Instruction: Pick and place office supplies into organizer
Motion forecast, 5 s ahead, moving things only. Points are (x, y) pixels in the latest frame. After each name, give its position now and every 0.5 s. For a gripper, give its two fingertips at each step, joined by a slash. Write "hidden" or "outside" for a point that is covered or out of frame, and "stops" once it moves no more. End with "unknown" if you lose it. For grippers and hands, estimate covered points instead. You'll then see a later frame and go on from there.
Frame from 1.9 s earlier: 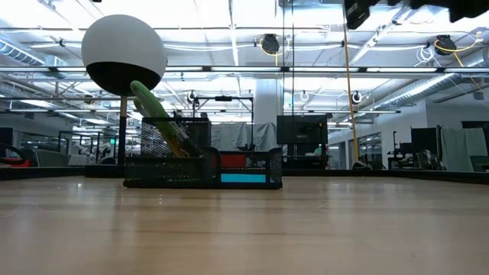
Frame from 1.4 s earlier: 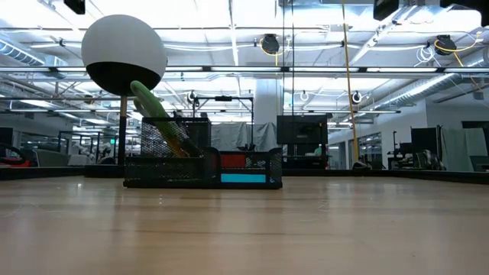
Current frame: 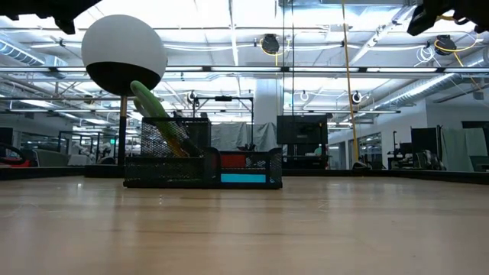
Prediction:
robot's left gripper: (98, 4)/outside (100, 5)/outside (105, 12)/(99, 4) (101, 8)/(92, 1) (102, 18)/(93, 12) (101, 9)/(91, 3) (116, 43)/(110, 41) (124, 78)/(120, 78) (126, 85)/(122, 85) stops
robot's right gripper: outside outside outside outside (403, 20)/(391, 29) (400, 31)/(389, 39) (401, 52)/(390, 58) (402, 65)/(391, 70) (400, 71)/(389, 75) (387, 71)/(380, 74) (387, 70)/(380, 74)

